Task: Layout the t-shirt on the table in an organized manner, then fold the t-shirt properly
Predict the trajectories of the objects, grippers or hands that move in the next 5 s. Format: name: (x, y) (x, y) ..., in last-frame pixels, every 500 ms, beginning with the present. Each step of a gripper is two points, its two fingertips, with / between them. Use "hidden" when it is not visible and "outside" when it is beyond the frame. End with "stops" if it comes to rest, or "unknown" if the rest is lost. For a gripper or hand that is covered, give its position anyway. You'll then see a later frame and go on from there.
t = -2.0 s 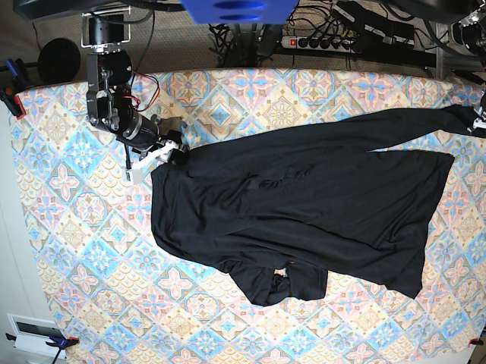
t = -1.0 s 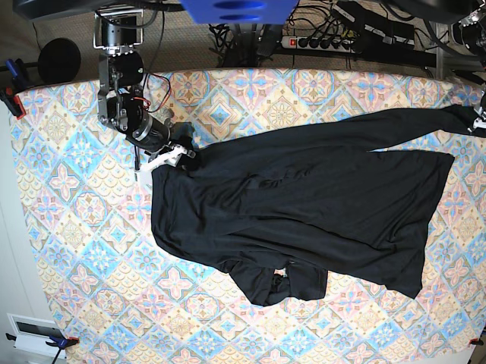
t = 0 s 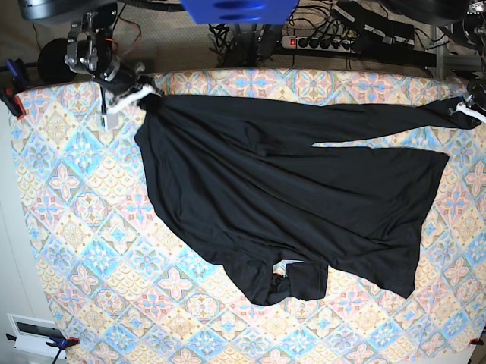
black long-sleeved t-shirt: (293, 187) (289, 187) (289, 196) (289, 197) (289, 197) (289, 197) (289, 197) (292, 194) (295, 191) (295, 197) (294, 199)
robot's left gripper: (468, 124)/(467, 124) (478, 154)/(477, 154) (458, 199)/(458, 199) (425, 190)/(424, 190) (456, 170)/(446, 177) (439, 153)/(430, 161) (425, 167)/(416, 175) (430, 165)/(430, 166) (467, 136)/(467, 136) (468, 172)/(468, 173) (450, 188)/(450, 188)
robot's right gripper: (157, 104)/(156, 104) (151, 97)/(151, 97) (149, 143)/(148, 143) (148, 145)/(148, 145) (149, 145)/(148, 145) (160, 143)/(159, 143) (159, 143)/(159, 143) (158, 138)/(158, 138) (165, 101)/(165, 101) (157, 103)/(157, 103) (153, 125)/(153, 125)

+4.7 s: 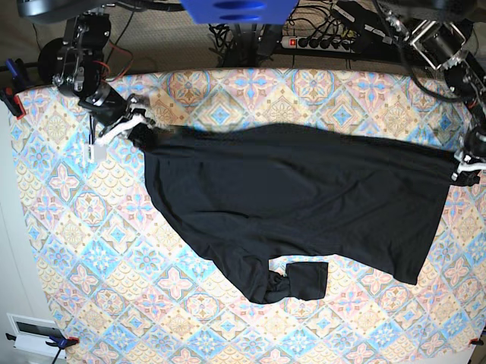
robot's left gripper: (462, 183)/(462, 184) (454, 192)/(453, 193) (440, 195)/(440, 196) (442, 187)/(436, 195) (455, 164)/(445, 173) (447, 160)/(439, 170) (428, 181)/(419, 191) (420, 189)/(419, 191) (434, 186)/(433, 187) stops
robot's right gripper: (153, 139)/(152, 139) (154, 122)/(154, 122) (152, 139)/(152, 139) (155, 129)/(150, 127) (156, 136)/(150, 133) (157, 136)/(150, 133) (157, 135)/(150, 132) (160, 123)/(153, 121) (184, 104)/(173, 105) (191, 128)/(175, 127) (184, 121)/(170, 117)

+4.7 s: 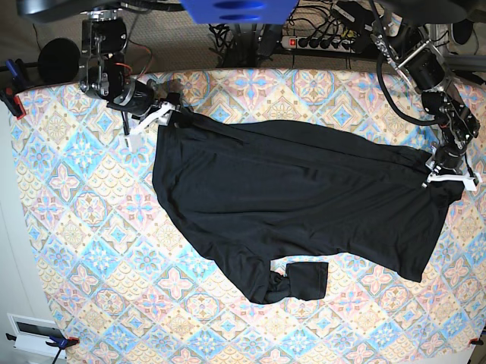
black long-sleeved t-shirt: (298, 196) (298, 196) (298, 196) (298, 196) (298, 195) (303, 182) (304, 165) (303, 156) (303, 152) stops
robot's left gripper: (435, 186)/(433, 187) (435, 186)/(433, 187) (435, 186)/(433, 187) (429, 184)/(427, 185) (434, 178)/(432, 179) (445, 157)/(444, 159) (448, 124)/(446, 125) (448, 104)/(447, 105) (449, 100)/(445, 105) (473, 111)/(466, 119) (474, 129)/(467, 138)
robot's right gripper: (190, 119)/(176, 116) (174, 126)/(161, 121) (170, 126)/(157, 121) (177, 125)/(164, 120) (177, 124)/(175, 124) (163, 117)/(162, 117) (152, 101)/(151, 101) (145, 94)/(144, 94) (145, 97)/(144, 96) (142, 99)/(138, 96) (141, 100)/(137, 97)

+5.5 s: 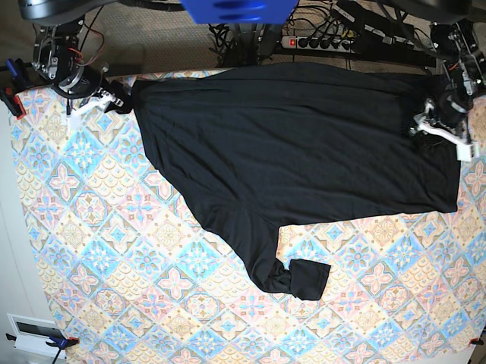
robot's left gripper: (426, 150)/(414, 154) (331, 136)/(318, 129) (286, 107)/(276, 94) (284, 94)/(276, 80) (285, 96)/(283, 93) (290, 126)/(289, 126) (293, 130)/(292, 130) (284, 149)/(283, 148) (294, 139)/(286, 131) (366, 175)/(348, 170) (454, 172)/(442, 179)
robot's right gripper: (133, 105)/(125, 99) (132, 124)/(123, 117) (132, 126)/(123, 119) (132, 125)/(123, 119) (129, 123)/(119, 117) (130, 122)/(119, 115) (129, 122)/(119, 116) (136, 121)/(126, 114) (139, 120)/(129, 114) (139, 121)/(129, 114) (153, 115)/(142, 109)

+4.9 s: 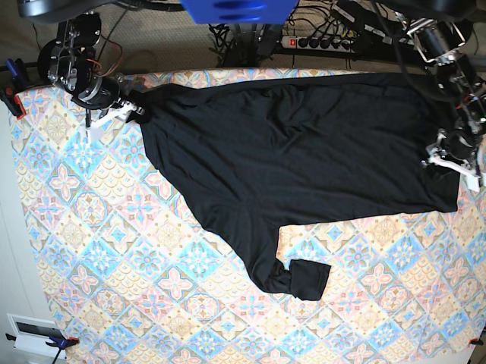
robot's left gripper: (441, 172)/(427, 178) (467, 176)/(457, 184) (464, 191)/(452, 197) (453, 187)/(441, 194) (450, 188)/(438, 194) (462, 182)/(450, 189) (456, 179)/(444, 186) (445, 185)/(444, 186) (441, 183)/(441, 183) (443, 180)/(443, 180) (448, 179)/(447, 180)
robot's right gripper: (150, 115)/(140, 109) (161, 122)/(148, 118) (159, 139)/(147, 135) (159, 142)/(146, 138) (158, 145)/(145, 141) (158, 145)/(146, 142) (158, 145)/(146, 142) (165, 143)/(152, 140) (183, 176)/(168, 177) (174, 202)/(159, 202) (191, 196)/(175, 198)

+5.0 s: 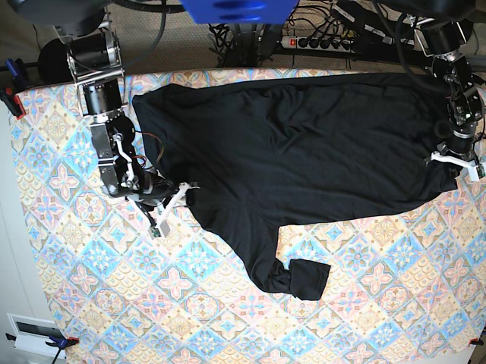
black long-sleeved t-shirt: (302, 155) (303, 154) (304, 154) (305, 153) (299, 142) (296, 140) (292, 137) (288, 135) stops
robot's left gripper: (448, 179)/(447, 180) (447, 179)/(446, 179) (447, 180)/(446, 180) (457, 172)/(456, 172) (471, 159)/(470, 159) (470, 144)/(470, 145) (468, 126)/(467, 127) (457, 113)/(456, 113) (456, 111)/(448, 115) outside/(484, 122) outside/(484, 121)
robot's right gripper: (191, 196)/(175, 198) (199, 194)/(185, 197) (186, 199)/(185, 199) (187, 192)/(187, 192) (178, 181)/(177, 181) (165, 162)/(165, 162) (161, 155)/(161, 155) (162, 145)/(161, 145) (164, 139)/(154, 141) (188, 175)/(177, 177) (213, 202)/(202, 205)

